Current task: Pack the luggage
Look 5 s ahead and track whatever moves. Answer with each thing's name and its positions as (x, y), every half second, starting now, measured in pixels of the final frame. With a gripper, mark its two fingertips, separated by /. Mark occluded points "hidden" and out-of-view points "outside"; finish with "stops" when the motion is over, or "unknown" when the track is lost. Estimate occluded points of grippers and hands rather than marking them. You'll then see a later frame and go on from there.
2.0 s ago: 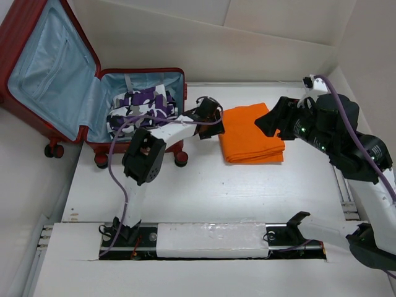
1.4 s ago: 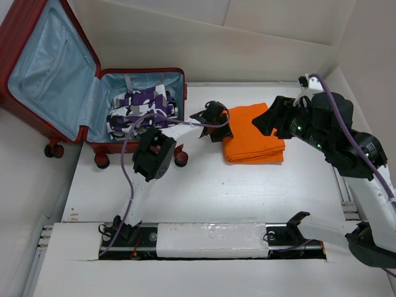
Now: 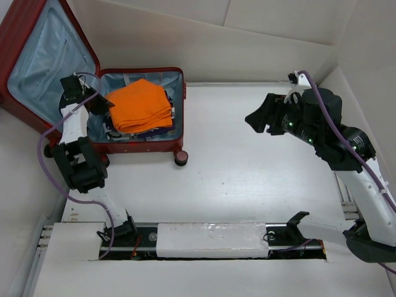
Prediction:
red hard-shell suitcase: (88, 88) (88, 88) (88, 88) (88, 88) (88, 88) (88, 88) (108, 88) (130, 104) (130, 105) (132, 105) (148, 105)
robot's left gripper: (112, 106)/(113, 104) (101, 115)/(113, 105) (64, 122)/(81, 102) (47, 123)/(58, 104) (25, 132)/(29, 116) (24, 115)/(27, 107) (80, 96)/(82, 94) (184, 128)/(204, 126) (107, 58)/(118, 47) (66, 89)/(70, 79) (95, 96)/(99, 89)
robot's right gripper: (247, 117)/(261, 117) (239, 123)/(255, 122) (235, 148)/(239, 147) (227, 165)/(237, 158) (227, 169)/(237, 160) (225, 169)/(235, 161) (223, 168)/(234, 161) (217, 159)/(230, 155) (216, 144)/(216, 144) (203, 124)/(203, 124) (218, 110)/(227, 111)

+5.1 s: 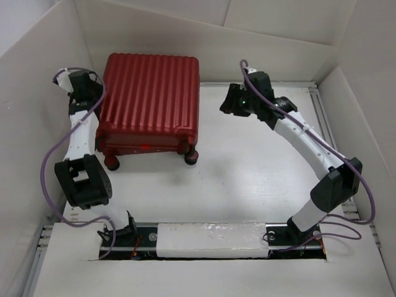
red hard-shell suitcase: (150, 105) (200, 114) (200, 116) (200, 116) (199, 117) (205, 124) (202, 124) (202, 124) (199, 121) (194, 115) (199, 112)
robot's left gripper: (99, 96)/(103, 89) (155, 121)/(162, 115) (115, 83)/(127, 71) (126, 85)/(132, 75) (146, 105)/(152, 98) (146, 153)/(156, 145) (139, 127)/(146, 122) (139, 139)/(141, 137) (158, 172)/(159, 171) (163, 161)/(165, 159) (165, 142)/(166, 140)
robot's right gripper: (222, 108)/(231, 109) (248, 92)/(256, 96) (264, 96)/(270, 99) (278, 125)/(278, 125) (254, 127)/(254, 127) (242, 88)/(242, 88) (258, 79)/(259, 80) (279, 135)/(279, 135) (259, 118)/(259, 118) (260, 115)/(262, 116) (232, 168)/(240, 166)

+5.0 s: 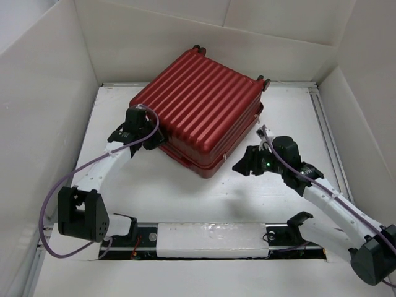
robot's left gripper: (165, 142)/(166, 140) (157, 135)/(161, 133) (161, 154)/(168, 149) (171, 159)/(179, 154) (175, 156)/(177, 154) (174, 155)/(175, 154) (181, 158)/(182, 157) (185, 155)/(187, 155) (191, 164)/(192, 164) (176, 165)/(183, 163) (174, 163)/(183, 160)
robot's right gripper: (232, 168)/(240, 166) (225, 154)/(231, 152) (226, 160)/(231, 158) (222, 159)/(227, 156) (218, 158)/(221, 156) (213, 164)/(213, 164) (226, 170)/(226, 170) (208, 188)/(208, 188) (177, 204)/(177, 204) (209, 189)/(219, 187) (215, 171)/(225, 170)

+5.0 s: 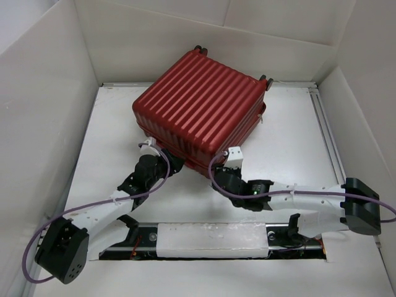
robot's left gripper: (174, 163)/(183, 160) (178, 160)/(184, 157) (179, 155)/(183, 153) (182, 153)/(185, 152) (194, 159)/(195, 158) (192, 159)/(193, 159) (174, 157)/(184, 154) (174, 157)/(180, 154) (173, 154)/(180, 150) (179, 149)/(182, 147) (182, 147)/(183, 146)
robot's right gripper: (215, 173)/(226, 171) (210, 170)/(219, 167) (212, 167)/(214, 166) (206, 172)/(207, 171) (181, 177)/(181, 177) (195, 182)/(205, 181) (203, 174)/(215, 175) (207, 167)/(216, 168) (210, 167)/(211, 167) (204, 167)/(204, 167) (202, 165)/(202, 165)

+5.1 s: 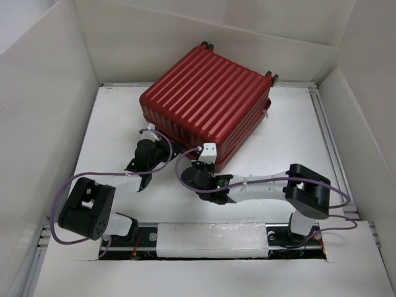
red hard-shell suitcase: (207, 108) (207, 108) (207, 108) (207, 108) (207, 110) (206, 120) (206, 129) (209, 132) (212, 136) (215, 138) (213, 133)
robot's left gripper: (182, 147)/(183, 146) (182, 148)/(183, 147) (165, 121)/(175, 115) (128, 82)/(135, 71) (148, 92)/(155, 83) (153, 118)/(157, 108) (148, 140)/(153, 131) (148, 155)/(157, 146) (148, 155)/(162, 146) (150, 149)/(157, 145) (158, 170)/(163, 167)
robot's right gripper: (197, 163)/(198, 163) (189, 166)/(196, 164) (214, 163)/(218, 163) (259, 147)/(259, 147) (266, 131)/(266, 131) (255, 128)/(255, 128) (259, 134)/(259, 134) (266, 135)/(266, 135) (256, 121)/(267, 121) (246, 169)/(246, 169) (231, 169)/(231, 169)

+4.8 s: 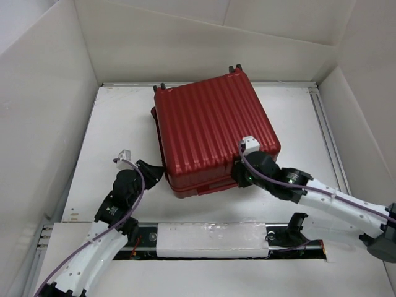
red hard-shell suitcase: (214, 134) (212, 131) (212, 131) (212, 131) (212, 131) (213, 131) (213, 131) (214, 130) (216, 129) (220, 129) (223, 130)
robot's left gripper: (159, 171)/(163, 168) (161, 169)/(165, 166) (163, 168)/(166, 165) (164, 168)/(167, 166) (164, 168)/(167, 166) (165, 169)/(168, 168) (169, 169)/(170, 168) (171, 168)/(172, 167) (174, 167)/(175, 167) (181, 172)/(182, 171) (169, 152)/(181, 150)
robot's right gripper: (232, 174)/(232, 174) (238, 169)/(240, 168) (253, 172)/(258, 173) (255, 171)/(261, 173) (255, 168)/(259, 169) (258, 167)/(258, 167) (257, 169)/(257, 169) (238, 178)/(238, 178) (178, 195)/(178, 195) (187, 202)/(190, 199) (215, 186)/(221, 184)

